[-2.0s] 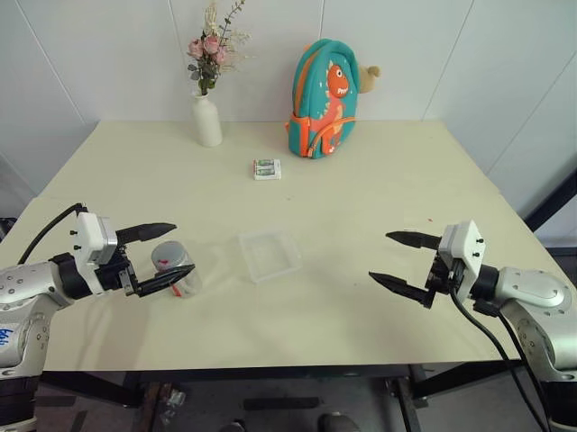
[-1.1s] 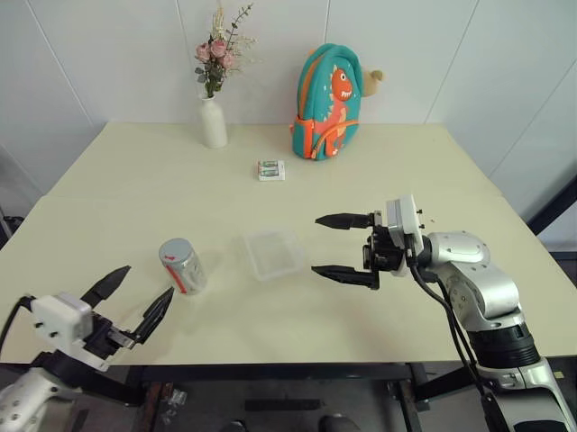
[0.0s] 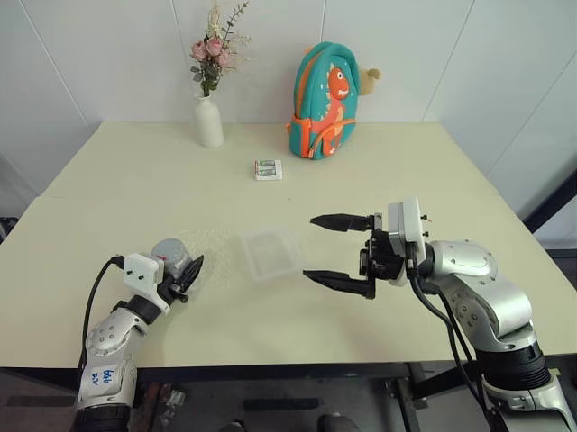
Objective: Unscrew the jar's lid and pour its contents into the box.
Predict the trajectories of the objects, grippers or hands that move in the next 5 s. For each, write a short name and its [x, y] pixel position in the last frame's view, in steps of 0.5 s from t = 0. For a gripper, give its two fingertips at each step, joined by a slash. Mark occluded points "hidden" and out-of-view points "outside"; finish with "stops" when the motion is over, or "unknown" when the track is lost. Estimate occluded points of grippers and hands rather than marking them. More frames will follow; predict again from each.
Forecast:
silver can-shaped jar: [177, 268] [199, 249] [259, 257] [263, 257] [267, 263] [271, 270] [270, 271] [253, 265] [264, 258] stops
round grey lid: [168, 251] [191, 229] [256, 232] [262, 231] [266, 239] [270, 246] [270, 248] [252, 242] [263, 233] [263, 230] [260, 230]
left gripper: [164, 246]/[204, 256] [219, 229]/[233, 247] [281, 242]/[285, 266] [287, 242]/[290, 267] [291, 249]/[296, 278] [295, 256]/[302, 288] [295, 257]/[301, 291] [280, 251]/[286, 280] [294, 246]/[297, 273] [294, 243]/[297, 268] [291, 242]/[294, 268]
right gripper: [309, 220]/[302, 272] [304, 212]/[289, 256] [274, 211]/[255, 250] [267, 208]/[246, 246] [265, 218]/[254, 255] [262, 227]/[262, 265] [262, 229]/[267, 271] [265, 208]/[263, 257] [243, 207]/[241, 253] [255, 203]/[250, 248] [267, 201]/[260, 246]

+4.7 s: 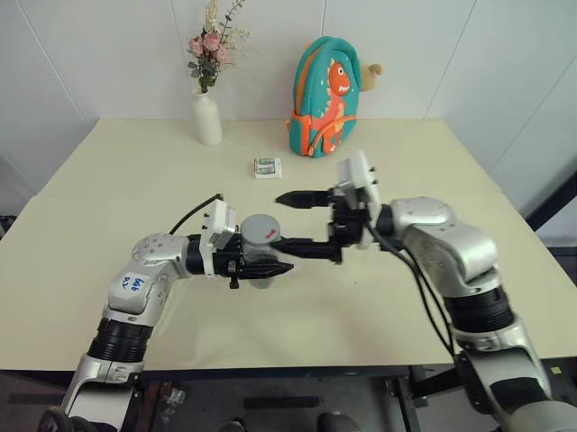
silver can-shaped jar: [261, 255] [261, 256] [262, 257] [262, 257] [261, 257] [261, 257] [261, 257] [261, 257] [259, 254] [257, 246] [247, 225]
round grey lid: [260, 229] [260, 230] [261, 231] [262, 231] [260, 232] [260, 232] [259, 228] [258, 224] [293, 211] [370, 245] [378, 261]
left gripper: [290, 240]/[294, 266] [291, 243]/[294, 269] [292, 244]/[295, 271] [292, 244]/[295, 270] [291, 244]/[294, 269] [292, 245]/[294, 270] [292, 245]/[294, 270] [292, 245]/[295, 270] [291, 243]/[294, 268] [287, 235]/[291, 259] [274, 213]/[281, 234]
right gripper: [275, 200]/[269, 244] [261, 203]/[255, 247] [252, 203]/[245, 248] [256, 201]/[249, 245] [284, 204]/[277, 246] [279, 214]/[279, 258] [266, 212]/[264, 250] [253, 210]/[249, 241] [285, 200]/[279, 223] [367, 237]/[355, 250] [391, 238]/[371, 254]

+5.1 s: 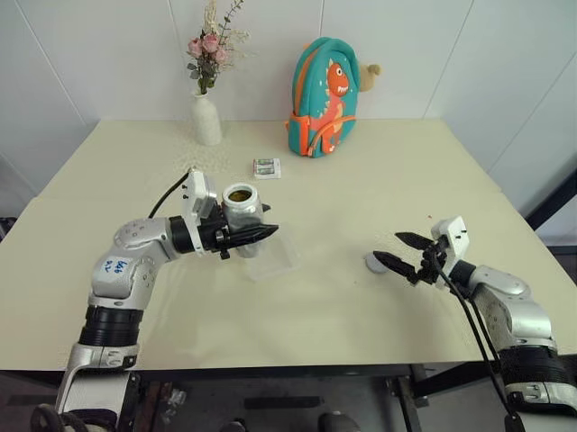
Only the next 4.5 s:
silver can-shaped jar: [244, 220] [217, 202] [234, 181] [253, 175] [254, 175] [212, 162] [176, 196] [147, 224] [145, 227] [151, 226]
left gripper: [270, 207]/[279, 227] [234, 193]/[245, 209] [246, 183]/[261, 174] [264, 180]/[281, 162] [266, 177]/[282, 162] [222, 158]/[232, 138] [174, 186]/[197, 179] [134, 212]/[170, 218] [123, 231]/[170, 239] [111, 244]/[149, 262]
right gripper: [395, 234]/[372, 252] [331, 214]/[316, 251] [333, 216]/[317, 251] [338, 218]/[320, 251] [343, 220]/[325, 251] [343, 221]/[325, 252] [346, 221]/[328, 254] [347, 221]/[330, 255] [343, 220]/[326, 257] [343, 231]/[331, 270]

